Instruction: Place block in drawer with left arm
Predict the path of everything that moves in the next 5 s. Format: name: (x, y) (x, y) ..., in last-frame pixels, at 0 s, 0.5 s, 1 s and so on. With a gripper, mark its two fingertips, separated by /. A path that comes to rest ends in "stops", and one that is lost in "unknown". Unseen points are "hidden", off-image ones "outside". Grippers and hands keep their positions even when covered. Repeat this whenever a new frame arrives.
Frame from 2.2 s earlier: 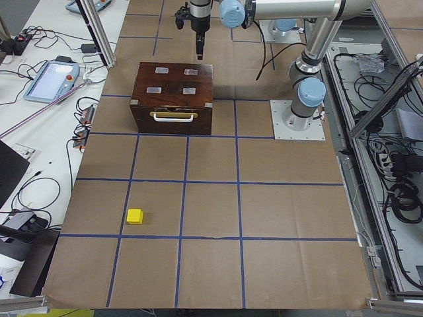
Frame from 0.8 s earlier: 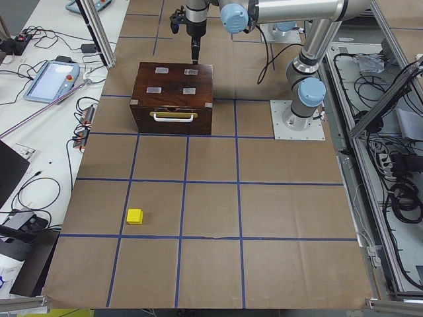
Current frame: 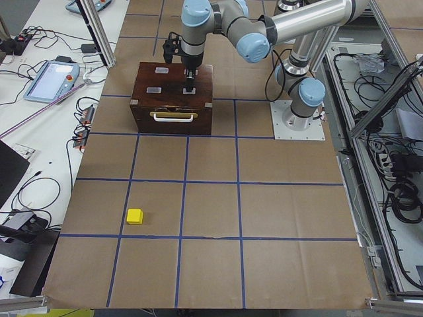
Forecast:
robot's left gripper: (189, 91)/(190, 73) (187, 111)/(188, 91) (181, 122)/(182, 102) (177, 128)/(178, 107) (175, 132)/(176, 112) (171, 135)/(172, 115) (169, 137)/(170, 118) (169, 138)/(170, 119) (168, 139)/(170, 120) (167, 141)/(169, 122) (167, 144)/(168, 125)

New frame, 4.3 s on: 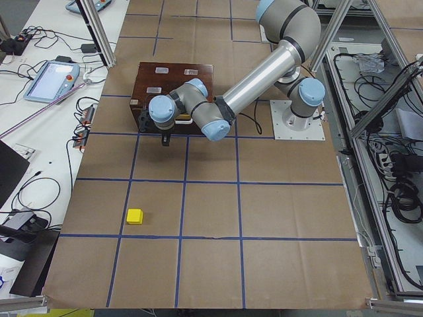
wooden drawer with white handle: (172, 103) (172, 106) (172, 110) (171, 113) (171, 115) (171, 118) (171, 119) (170, 121) (170, 126) (170, 129) (169, 132)
robot's left gripper: (168, 140)/(169, 121) (167, 143)/(168, 124) (165, 148)/(167, 129) (165, 152)/(166, 132) (165, 156)/(166, 137) (165, 159)/(167, 140) (165, 160)/(167, 141) (164, 162)/(167, 143) (167, 169)/(170, 149) (164, 173)/(167, 154) (161, 172)/(165, 152)

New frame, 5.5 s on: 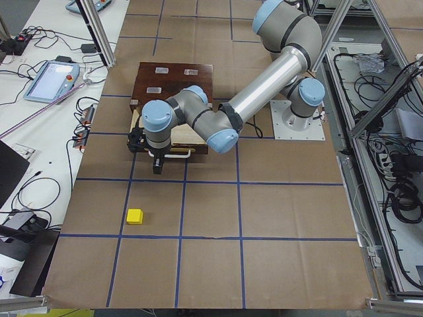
yellow block: (135, 217) (135, 217) (135, 217) (135, 217) (135, 217) (135, 216) (134, 215) (133, 214) (137, 203) (150, 178) (158, 155)
robot's left gripper: (160, 170)/(163, 149) (147, 181)/(151, 160) (134, 199)/(138, 177) (130, 217)/(134, 194) (133, 224)/(136, 202) (135, 226)/(138, 204) (136, 227)/(138, 207) (134, 223)/(136, 210) (134, 210)/(137, 196) (149, 186)/(150, 172) (164, 160)/(165, 147)

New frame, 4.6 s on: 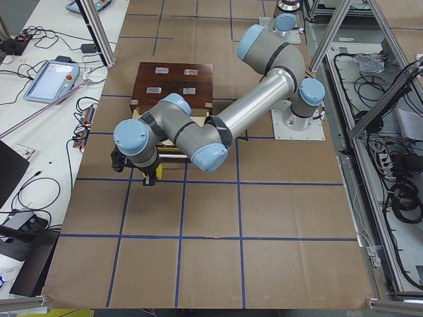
yellow block: (153, 172) (159, 149) (166, 127) (170, 110) (168, 117) (171, 122) (174, 127) stops
robot's left gripper: (155, 179)/(156, 165) (165, 152)/(167, 140) (170, 124)/(171, 113) (172, 118)/(172, 108) (170, 123)/(170, 113) (170, 124)/(170, 114) (168, 125)/(168, 108) (171, 120)/(171, 103) (180, 101)/(179, 84) (189, 74)/(186, 59) (196, 59)/(193, 45)

